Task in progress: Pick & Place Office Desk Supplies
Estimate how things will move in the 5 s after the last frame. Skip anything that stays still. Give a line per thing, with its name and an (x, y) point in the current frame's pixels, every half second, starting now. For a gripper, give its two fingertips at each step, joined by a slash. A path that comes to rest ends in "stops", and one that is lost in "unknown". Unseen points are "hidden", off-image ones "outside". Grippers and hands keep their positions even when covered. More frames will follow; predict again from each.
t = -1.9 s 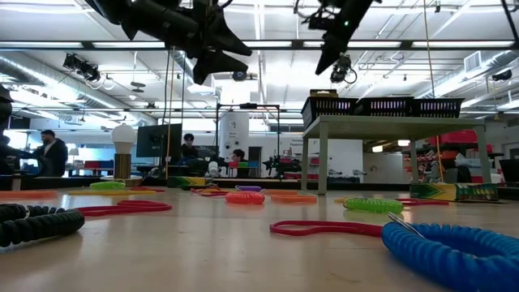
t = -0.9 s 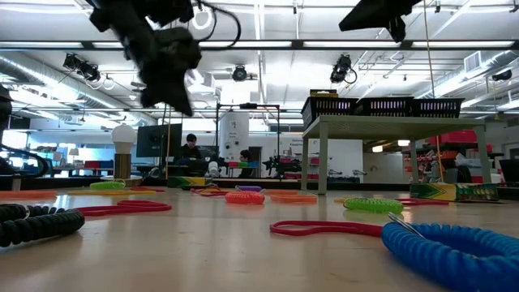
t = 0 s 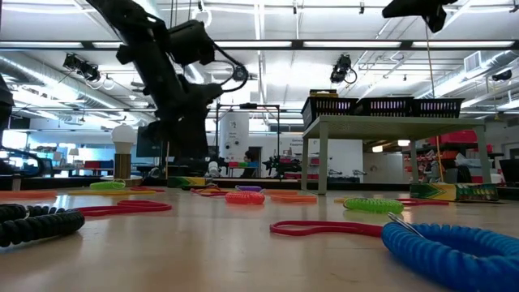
red rubber band: (211, 192) (211, 192) (212, 192) (226, 139) (259, 77) (254, 59) (257, 42) (281, 35) (328, 43) (364, 83) hidden
robot's left gripper: (198, 158)/(206, 154) (200, 178)/(213, 173) (200, 186)/(201, 186) (212, 123)/(213, 122) (242, 54)/(242, 54) (252, 22)/(252, 21) (256, 9)/(256, 9) (253, 12)/(254, 7) (232, 13)/(234, 3) (247, 45)/(247, 44) (243, 55)/(243, 55)
robot's right gripper: (383, 15)/(383, 15) (381, 16)/(381, 16) (379, 10)/(379, 11) (367, 19)/(367, 20) (286, 21)/(292, 37) (261, 14)/(268, 33) (253, 7)/(256, 24) (255, 8)/(256, 9) (318, 15)/(318, 15) (354, 76)/(354, 76) (358, 109)/(364, 110)

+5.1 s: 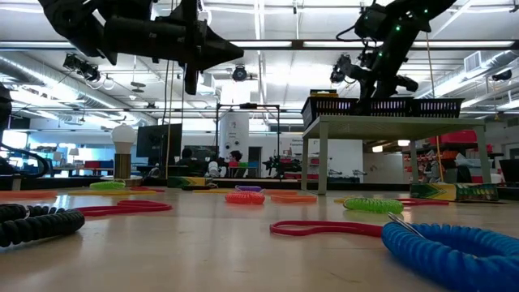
green spiral wrist coil: (373, 205) (373, 205) (373, 205) (373, 205) (375, 204) (380, 202) (389, 96) (406, 88) (420, 97) hidden hidden
robot's left gripper: (243, 54)/(243, 53) (243, 59)/(243, 59) (240, 73)/(240, 73) (239, 77)/(239, 77) (239, 78)/(239, 78) (239, 77)/(239, 76) (238, 82)/(238, 81) (239, 92)/(239, 92) (243, 88)/(243, 88) stops
robot's right gripper: (360, 108)/(368, 110) (359, 75)/(369, 79) (355, 43)/(356, 45) (375, 87)/(376, 91) (382, 190)/(381, 192) (375, 206)/(376, 206) (381, 85)/(382, 86) (412, 71)/(413, 71) (417, 97)/(418, 97) (417, 103)/(425, 104) (402, 91)/(411, 93)

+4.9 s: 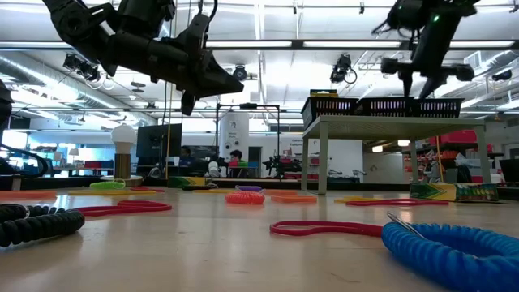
robot's left gripper: (243, 89)/(243, 88) (238, 91)/(238, 91) (240, 79)/(240, 79) (159, 106)/(159, 105) (145, 142)/(146, 140) (177, 148)/(180, 142) (170, 167)/(166, 163) (173, 171)/(164, 170) (151, 199)/(138, 200) (154, 195)/(138, 196) (162, 198)/(148, 200)
robot's right gripper: (403, 100)/(416, 102) (388, 70)/(390, 71) (375, 69)/(375, 70) (371, 63)/(371, 64) (365, 51)/(365, 52) (366, 59)/(366, 60) (364, 59)/(364, 60) (355, 51)/(356, 52) stops

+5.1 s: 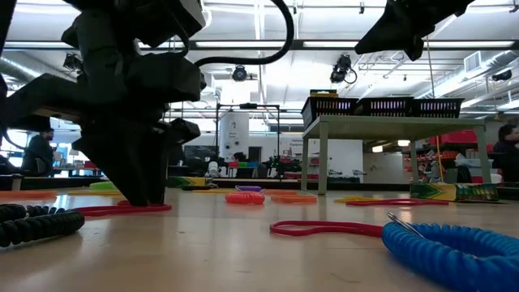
red rubber band: (123, 208) (135, 201) (210, 134) (253, 104) (275, 100) (264, 69) (273, 71) (318, 36) (359, 64) hidden hidden
robot's left gripper: (158, 206)/(143, 209) (169, 182)/(168, 182) (214, 94)/(214, 94) (237, 108)/(237, 108) (257, 65)/(257, 65) (267, 37)/(267, 37) (267, 29)/(268, 27) (255, 16)/(257, 4) (272, 42)/(272, 42) (273, 45)/(273, 44) (246, 55)/(246, 55)
robot's right gripper: (356, 51)/(356, 52) (356, 51)/(356, 52) (355, 49)/(355, 50) (338, 35)/(338, 36) (297, 59)/(302, 73) (262, 36)/(270, 62) (256, 41)/(257, 44) (295, 26)/(295, 27) (351, 42)/(351, 42) (356, 97)/(356, 97) (355, 99)/(363, 101)

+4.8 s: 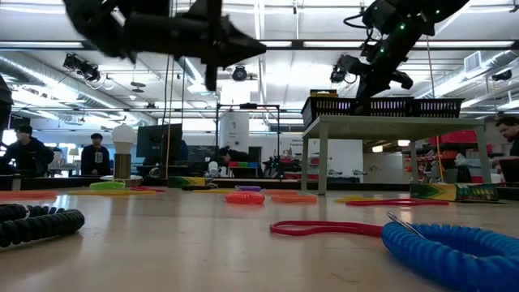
robot's left gripper: (266, 50)/(266, 49) (237, 61)/(237, 59) (237, 61)/(237, 59) (237, 71)/(237, 69) (237, 79)/(237, 77) (237, 85)/(237, 83) (236, 86)/(237, 84) (237, 86)/(237, 84) (237, 86)/(237, 84) (237, 85)/(237, 83) (237, 92)/(237, 90)
robot's right gripper: (355, 99)/(358, 100) (348, 81)/(359, 85) (359, 62)/(360, 62) (371, 17)/(371, 18) (472, 29)/(472, 29) outside outside outside outside outside outside

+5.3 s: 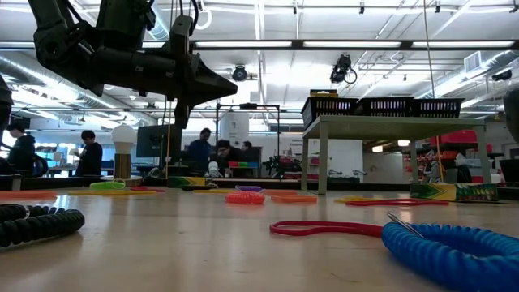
yellow and green crayon box: hidden hidden hidden (404, 174) (322, 171) (319, 190) (319, 191) (319, 191) (316, 184) (310, 176) (285, 165)
robot's left gripper: (237, 91)/(237, 89) (237, 92)/(237, 90) (236, 94)/(237, 92) (237, 93)/(237, 92) (235, 100)/(236, 97) (247, 107)/(252, 82) (247, 120)/(250, 91) (232, 124)/(233, 107) (234, 122)/(236, 104) (234, 133)/(241, 106) (256, 168)/(265, 136)
robot's right gripper: outside outside outside (402, 141)/(402, 141) (332, 140)/(332, 140) (308, 109)/(308, 109) (303, 135)/(304, 143) (296, 176)/(295, 180) (307, 183)/(307, 184) (297, 145)/(297, 145) (286, 136)/(286, 136)

